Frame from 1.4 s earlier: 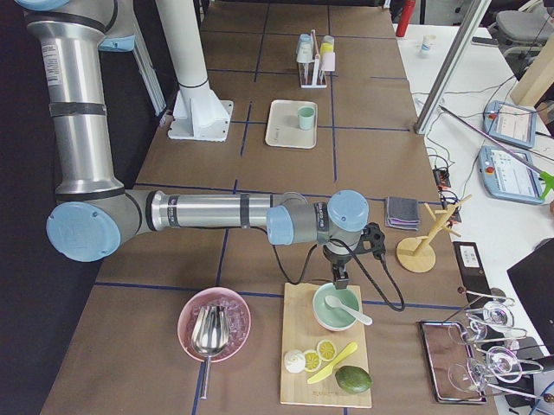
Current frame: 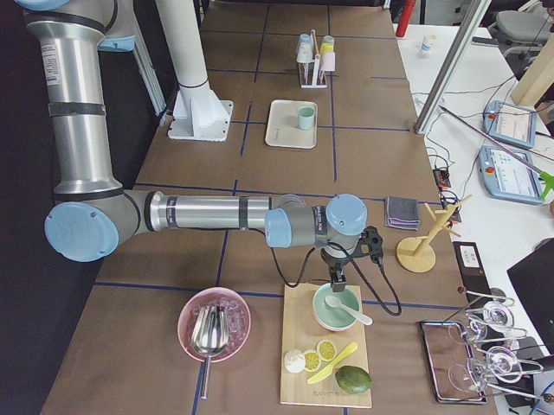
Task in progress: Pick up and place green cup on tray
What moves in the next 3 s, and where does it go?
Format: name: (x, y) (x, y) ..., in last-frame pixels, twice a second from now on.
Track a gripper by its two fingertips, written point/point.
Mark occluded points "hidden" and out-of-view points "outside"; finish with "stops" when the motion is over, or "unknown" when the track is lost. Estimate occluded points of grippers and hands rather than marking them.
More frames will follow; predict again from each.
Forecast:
robot's right gripper: (329, 255)/(334, 285) (328, 257)/(333, 287) (326, 260)/(331, 290) (321, 270)/(323, 301) (321, 276)/(322, 309) stops

